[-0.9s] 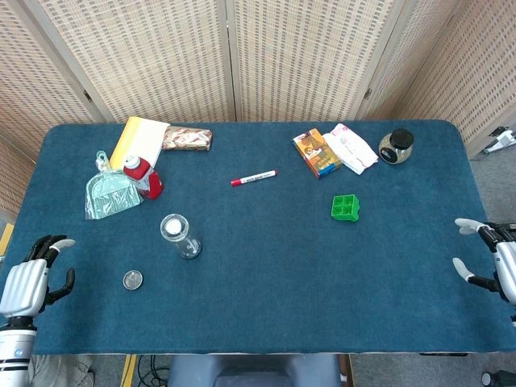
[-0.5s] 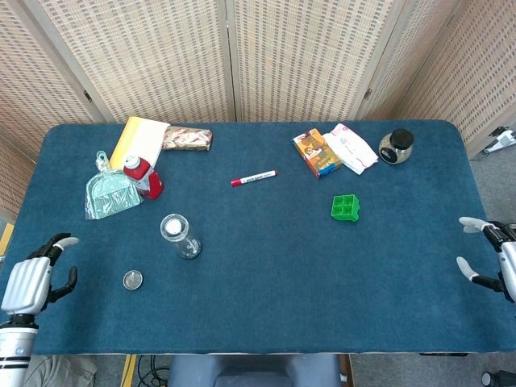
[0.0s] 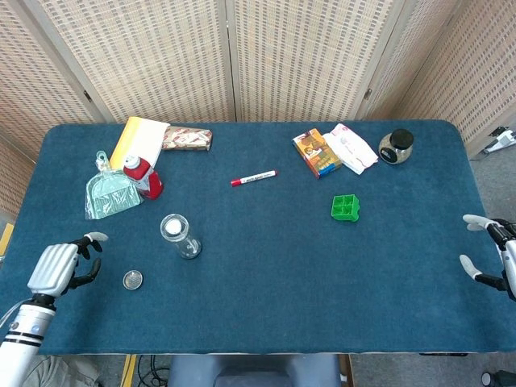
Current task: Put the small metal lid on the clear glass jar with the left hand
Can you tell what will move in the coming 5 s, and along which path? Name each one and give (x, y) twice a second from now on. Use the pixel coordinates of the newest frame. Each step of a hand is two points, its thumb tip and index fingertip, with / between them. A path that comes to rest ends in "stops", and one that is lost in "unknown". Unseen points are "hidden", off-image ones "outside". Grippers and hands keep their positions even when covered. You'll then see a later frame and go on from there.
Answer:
small round metal lid: (133, 280) (133, 280) (133, 280) (133, 280) (133, 280) (133, 280) (131, 275) (128, 253) (140, 231) (160, 231) (168, 227)
left hand: (98, 260)/(106, 238) (128, 275)/(135, 256) (127, 284)/(132, 270) (128, 285)/(131, 275) (129, 281)/(131, 276) (129, 280)/(131, 275) (128, 276)/(129, 272) (124, 253)/(126, 249) (134, 231)/(135, 227) (156, 230)/(158, 227) (163, 226)/(166, 222)
right hand: (462, 257)/(464, 217) (464, 259)/(466, 219) (462, 260)/(465, 221) (464, 261)/(466, 223) (466, 262)/(469, 223) (469, 262)/(472, 223) (468, 261)/(472, 222) (470, 256)/(473, 217) (474, 252)/(478, 212) (476, 252)/(481, 212) (477, 254)/(482, 215)

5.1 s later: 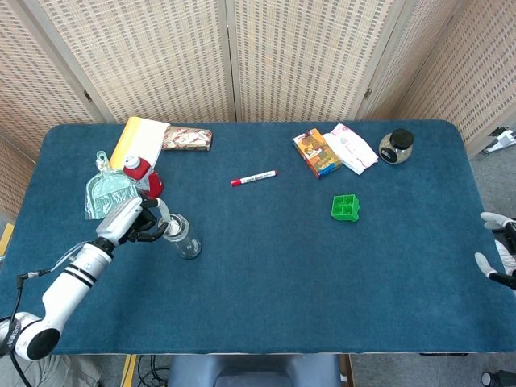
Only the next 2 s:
left hand: (165, 225)/(168, 221) (165, 226)/(168, 222) (155, 224)/(164, 204) (115, 231)/(121, 207) (85, 241)/(87, 216)
right hand: (477, 255)/(482, 215) (478, 256)/(483, 217) (479, 256)/(483, 217) (473, 258)/(477, 218) (468, 259)/(469, 220)

